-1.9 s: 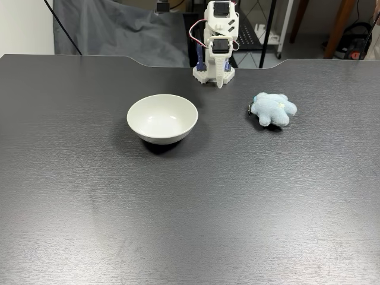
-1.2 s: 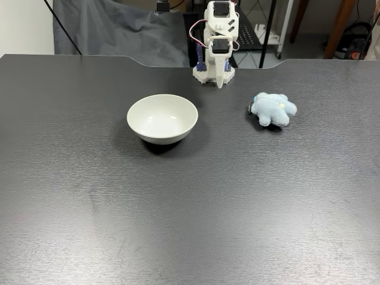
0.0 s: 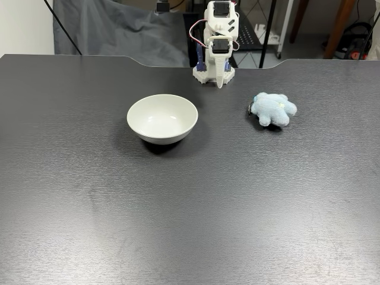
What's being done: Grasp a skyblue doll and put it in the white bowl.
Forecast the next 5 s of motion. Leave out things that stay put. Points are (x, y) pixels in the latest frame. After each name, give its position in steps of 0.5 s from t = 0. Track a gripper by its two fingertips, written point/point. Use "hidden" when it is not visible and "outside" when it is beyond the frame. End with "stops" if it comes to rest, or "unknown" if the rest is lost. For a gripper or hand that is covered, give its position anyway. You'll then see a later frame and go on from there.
gripper: (219, 88)/(219, 88) (219, 88)/(219, 88) (219, 88)/(219, 88) (219, 93)/(219, 93) (226, 95)/(226, 95) (255, 34)/(255, 34) (275, 46)/(275, 46) (274, 57)/(274, 57) (276, 60)/(276, 60) (270, 65)/(270, 65) (269, 64)/(305, 65)

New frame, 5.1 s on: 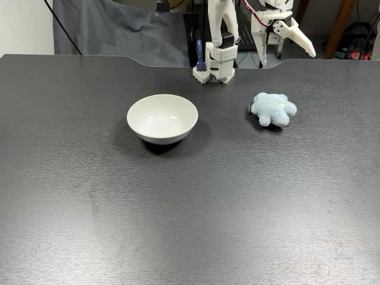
sky-blue plush doll: (273, 109) (273, 109) (273, 109) (273, 109) (271, 109) (267, 108) (261, 103) (246, 95) (211, 88) (176, 81) (155, 79)
gripper: (267, 63)/(307, 67) (262, 77)/(299, 91) (259, 88)/(292, 107) (263, 92)/(297, 111) (257, 98)/(287, 120) (256, 99)/(285, 121) (252, 103)/(259, 109) (267, 73)/(277, 76) (206, 61)/(209, 63) (169, 71)/(168, 72) (156, 84)/(153, 86)

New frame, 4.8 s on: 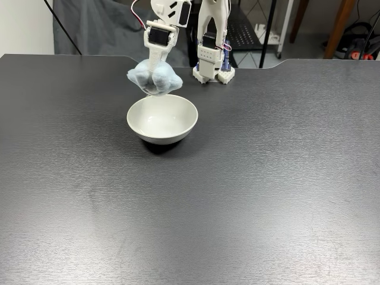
sky-blue plush doll: (155, 77) (155, 81) (157, 105) (158, 123) stops
gripper: (156, 82)/(153, 84) (155, 85)/(152, 88) (155, 84)/(148, 91) (155, 83)/(146, 90) (175, 9)/outside outside (224, 10)/(226, 3) (219, 74)/(219, 73) (217, 89)/(217, 89) stops

